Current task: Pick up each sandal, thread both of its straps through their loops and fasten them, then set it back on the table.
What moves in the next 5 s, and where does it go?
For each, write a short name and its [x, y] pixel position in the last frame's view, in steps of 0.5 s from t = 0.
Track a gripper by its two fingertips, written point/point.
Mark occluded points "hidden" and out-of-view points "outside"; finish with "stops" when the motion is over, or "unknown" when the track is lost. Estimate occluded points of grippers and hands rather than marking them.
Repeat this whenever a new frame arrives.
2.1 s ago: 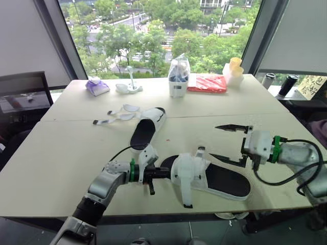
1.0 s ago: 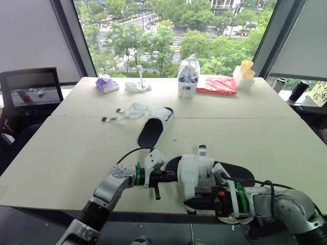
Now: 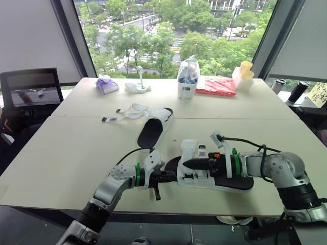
right gripper: [183, 163]/[182, 164] [182, 162]/[181, 163] [182, 160]/[181, 161] [182, 161]/[181, 162] [182, 165]/[181, 166] [183, 170]/[182, 172] [194, 175]/[191, 181] [206, 180]/[202, 190] [200, 187]/[193, 197] [197, 196]/[190, 203] [195, 204]/[191, 208]

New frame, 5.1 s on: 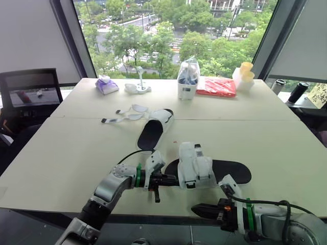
white sandal with black insole: [207, 171] [206, 171] [204, 169] [205, 170] [204, 169] [203, 167] [203, 167] [207, 174] [212, 184] stops
right gripper: [195, 206]/[191, 209] [201, 186]/[192, 197] [194, 182]/[184, 190] [197, 187]/[189, 195] [198, 186]/[189, 194] [192, 181]/[186, 185] [190, 194]/[188, 196] [190, 206]/[189, 208] [186, 180]/[184, 182] [184, 156]/[183, 157] [184, 152]/[182, 154]

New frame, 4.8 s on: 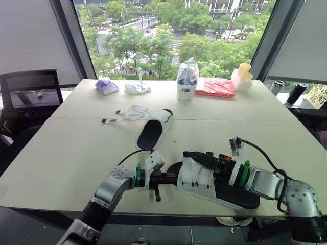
white sandal with black insole: [213, 185] [213, 185] [214, 185] [214, 185] [215, 185] [209, 184] [209, 184] [208, 176] [241, 133] [243, 138] [243, 138]
white sandal with black insole: [155, 130] [155, 130] [156, 130] [156, 130] [157, 130] [152, 129] [151, 128] [151, 128] [150, 128] stops
left gripper: [191, 178]/[191, 180] [191, 177]/[191, 180] [192, 177]/[192, 180] [192, 177]/[192, 179] [193, 177]/[193, 179] [163, 164]/[164, 166] [150, 154]/[159, 171] [148, 158]/[159, 176] [149, 161]/[160, 178] [148, 163]/[158, 181] [150, 144]/[157, 157]
right gripper: [184, 153]/[183, 154] [183, 151]/[182, 153] [181, 150]/[180, 152] [190, 148]/[188, 151] [198, 145]/[191, 156] [224, 174]/[219, 178] [204, 176]/[206, 180] [194, 164]/[195, 168] [237, 113]/[238, 116] [240, 118]/[240, 123] [223, 125]/[218, 129]

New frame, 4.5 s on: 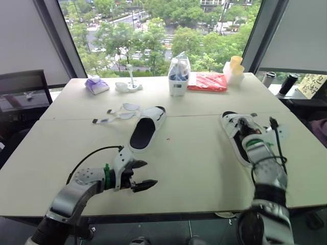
white sandal with black insole: [243, 138] [243, 138] [243, 138] [245, 138] [245, 138] [244, 139] [244, 139] [243, 139] [239, 139] [237, 139] [235, 139]
white sandal with black insole: [147, 128] [148, 128] [148, 128] [150, 130] [164, 156] [171, 165] [170, 168] [169, 171] [167, 171] [165, 172] [163, 172]
left gripper: [148, 163]/[158, 181] [150, 144]/[157, 157] [153, 125]/[156, 132] [155, 116]/[156, 121] [172, 144]/[170, 148] [179, 153]/[177, 156] [179, 155]/[176, 159] [178, 156]/[175, 160] [175, 157]/[173, 161] [174, 158]/[171, 161] [164, 152]/[161, 160]
right gripper: [240, 118]/[240, 123] [223, 125]/[218, 129] [206, 133]/[196, 135] [205, 141]/[192, 148] [222, 145]/[212, 155] [212, 160]/[210, 162] [199, 167]/[198, 169] [186, 175]/[186, 178] [188, 171]/[187, 173] [184, 172]/[183, 175] [180, 175]/[180, 177]

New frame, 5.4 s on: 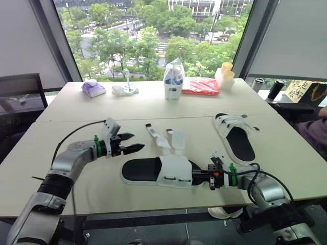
white sandal with black insole: [235, 138] [231, 138] [231, 137] [230, 137] [230, 137] [230, 137] [230, 137] [228, 136] [227, 136] [230, 138] [230, 138]
white sandal with black insole: [162, 171] [160, 171] [159, 171] [158, 171] [157, 171] [158, 171] [157, 171] [155, 172] stops
left gripper: [135, 135]/[145, 145] [163, 135]/[167, 137] [166, 130]/[168, 132] [168, 125]/[170, 127] [169, 126]/[170, 128] [167, 147]/[168, 149] [164, 163]/[164, 165] [156, 170]/[158, 173] [150, 179]/[154, 184] [148, 191]/[159, 210] [156, 173]/[162, 183]
right gripper: [179, 175]/[179, 177] [177, 174]/[176, 177] [176, 174]/[175, 176] [175, 174]/[174, 176] [174, 173]/[174, 176] [175, 173]/[174, 175] [174, 172]/[173, 175] [172, 173]/[172, 176] [171, 174]/[170, 177] stops

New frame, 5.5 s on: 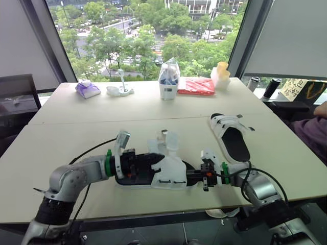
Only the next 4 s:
white sandal with black insole: [230, 138] [227, 138] [227, 138] [226, 137] [225, 137] [225, 137] [223, 136] stops
left gripper: [165, 155]/[165, 157] [171, 162]/[172, 163] [171, 159]/[172, 160] [172, 162]/[172, 163] [170, 166]/[171, 168] [169, 174]/[170, 176] [160, 183]/[163, 193] [157, 190]/[160, 201] [166, 191]/[166, 193]

